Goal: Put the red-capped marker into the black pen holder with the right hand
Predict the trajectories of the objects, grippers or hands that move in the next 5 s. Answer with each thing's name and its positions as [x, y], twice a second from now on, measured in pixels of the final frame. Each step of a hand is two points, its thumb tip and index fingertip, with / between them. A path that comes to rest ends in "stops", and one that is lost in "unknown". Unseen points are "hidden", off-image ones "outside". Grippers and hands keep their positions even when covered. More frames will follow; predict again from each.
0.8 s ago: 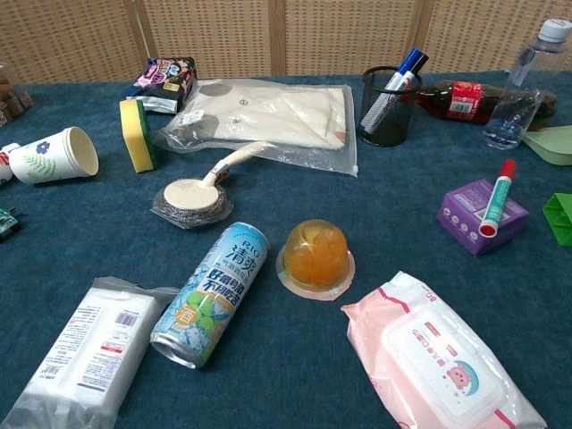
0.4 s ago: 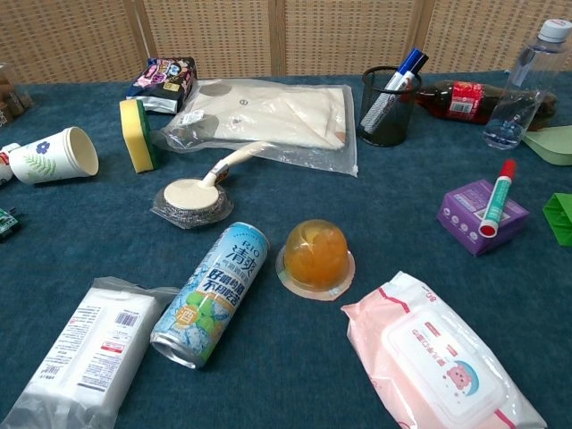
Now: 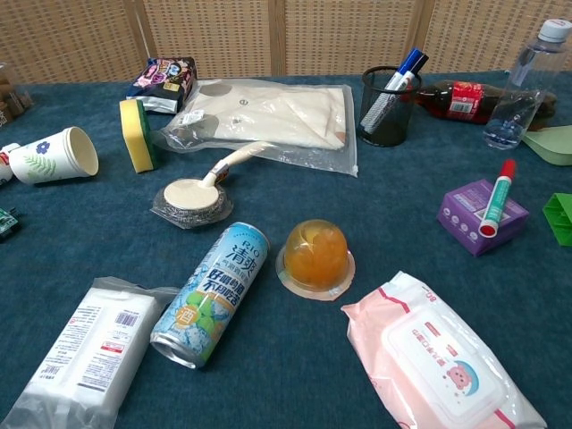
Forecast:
red-capped marker: [498, 198] [498, 198] [498, 198] [498, 198] [498, 198] [498, 198] [498, 198] [497, 198] [520, 209] [547, 192] [554, 133]
right robot hand: outside outside [570, 186]/[531, 152] [551, 199]/[507, 165] [540, 203]/[497, 171] [541, 211]/[500, 179] [542, 220]/[502, 187] [534, 221]/[492, 190] [534, 226]/[506, 203] [533, 208]/[538, 184] [529, 149]/[551, 121]

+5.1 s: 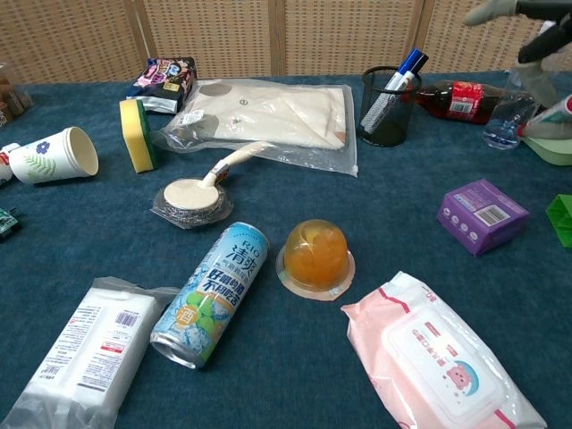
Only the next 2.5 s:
red-capped marker: [552, 116] [462, 21] [398, 6] [401, 20] [411, 40] [404, 82]
right robot hand: [527, 131]/[551, 103] outside outside outside [407, 10]/[427, 14] [408, 11]/[430, 6]

